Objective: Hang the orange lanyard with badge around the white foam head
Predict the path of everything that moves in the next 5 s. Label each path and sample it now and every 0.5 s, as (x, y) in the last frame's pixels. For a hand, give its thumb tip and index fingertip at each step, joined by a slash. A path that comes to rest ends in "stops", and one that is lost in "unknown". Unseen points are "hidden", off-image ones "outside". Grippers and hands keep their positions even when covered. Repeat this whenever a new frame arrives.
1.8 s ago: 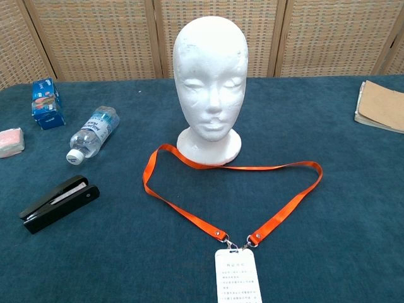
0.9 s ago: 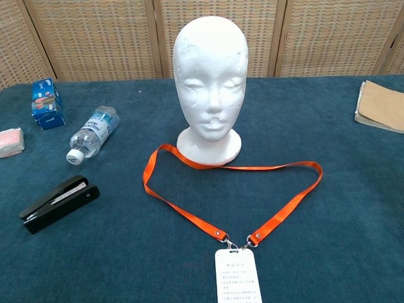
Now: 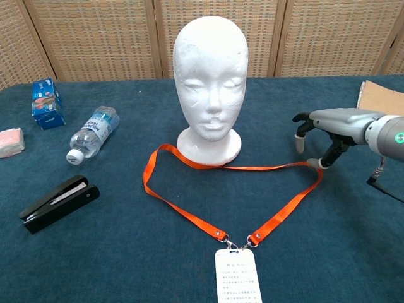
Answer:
left robot hand: outside outside outside (24, 125)/(55, 57) (102, 124)/(120, 93) (142, 134)/(152, 116) (156, 145)/(163, 130) (163, 148)/(167, 140) (162, 147)/(165, 143) (161, 146)/(163, 143) (156, 143)/(156, 141)
right robot hand: (307, 162)/(300, 152) (301, 166)/(300, 161) (298, 164)/(299, 160) (299, 157)/(301, 154) (295, 160)/(296, 157) (293, 162)/(294, 158) (294, 159)/(295, 155) (296, 157)/(297, 154) (298, 157)/(299, 154) (299, 155)/(300, 152) (296, 151)/(297, 148)

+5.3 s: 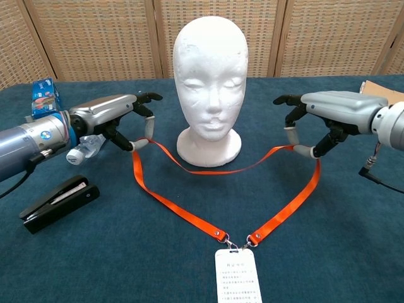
orange lanyard with badge: (229, 222) (221, 210) (214, 174) (210, 98) (213, 91) (216, 104) (220, 134) (222, 151) stops
left robot hand: (148, 141)/(148, 138) (137, 114)/(139, 111) (135, 50)/(136, 46) (128, 0)/(130, 0) (140, 0)/(140, 0) (142, 22)/(143, 3) (138, 39)/(143, 0) (104, 42)/(111, 0) (17, 69)/(28, 0) outside outside
right robot hand: (294, 148)/(295, 145) (285, 127)/(284, 124) (282, 62)/(283, 58) (284, 0)/(284, 0) (276, 0)/(276, 0) (276, 2)/(275, 0) (294, 6)/(288, 0) (338, 9)/(327, 0) (371, 47)/(355, 26) (311, 159)/(275, 135) (284, 181)/(255, 164)

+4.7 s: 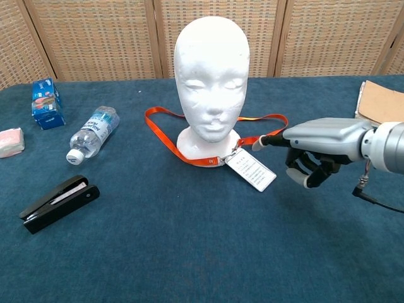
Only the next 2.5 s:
orange lanyard with badge: (222, 151) (222, 151) (220, 155) (225, 164) (229, 186) (233, 211)
right robot hand: (287, 171)/(254, 150) (282, 187)/(255, 174) (281, 194)/(255, 185) (294, 210)/(263, 201) (307, 250)/(269, 244) (308, 284)/(273, 286)

